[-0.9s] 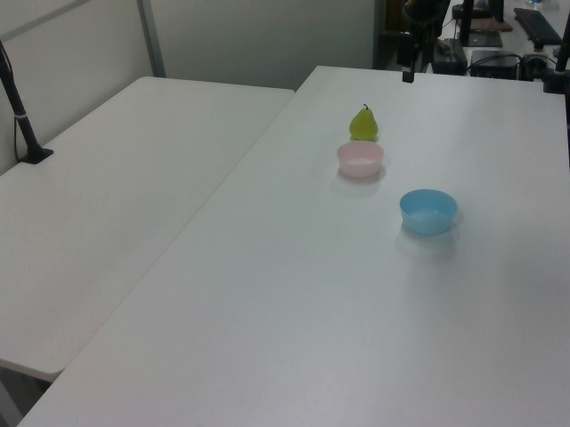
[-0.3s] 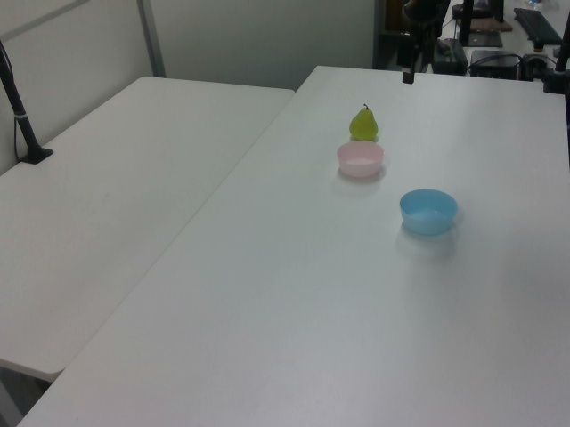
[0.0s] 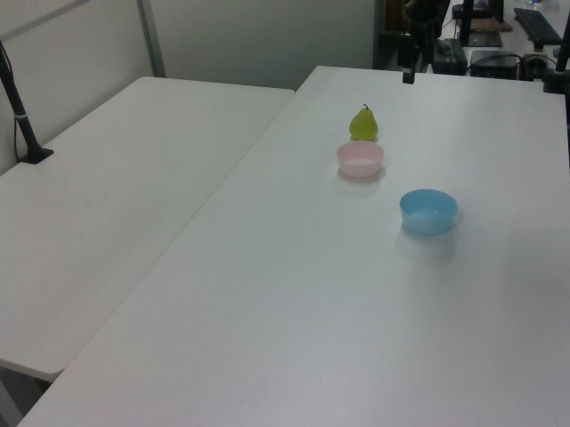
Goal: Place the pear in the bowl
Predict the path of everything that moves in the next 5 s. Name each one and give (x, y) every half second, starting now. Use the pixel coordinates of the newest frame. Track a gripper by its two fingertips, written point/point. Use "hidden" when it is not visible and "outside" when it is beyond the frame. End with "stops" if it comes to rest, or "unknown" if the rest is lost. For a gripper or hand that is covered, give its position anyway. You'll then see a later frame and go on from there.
green pear: (363, 125) (363, 125) (363, 125) (363, 125) (363, 125) (363, 125) (363, 125) (363, 125) (362, 125) (361, 110) (364, 107)
gripper: (426, 63)/(409, 82) (417, 63)/(405, 83) (404, 71)/(392, 89) (394, 79)/(380, 96) (383, 88)/(368, 104) (377, 103)/(361, 119) (374, 114)/(359, 129) (370, 121)/(357, 135) (368, 122)/(357, 134) (365, 105)/(354, 118) (371, 103)/(359, 115)

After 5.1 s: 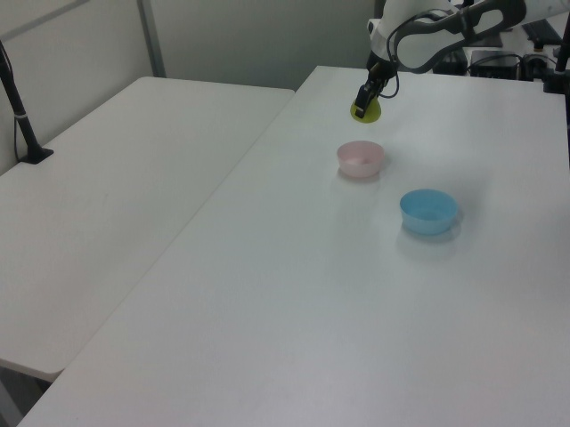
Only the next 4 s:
green pear: (365, 108) (363, 122) (364, 136) (364, 144) (363, 150) stops
gripper: (371, 104)/(359, 116) (368, 118)/(356, 131) (369, 132)/(358, 145) (370, 139)/(358, 152) (368, 140)/(356, 154) (367, 121)/(351, 138) (376, 90)/(361, 108) (411, 73)/(397, 92) unknown

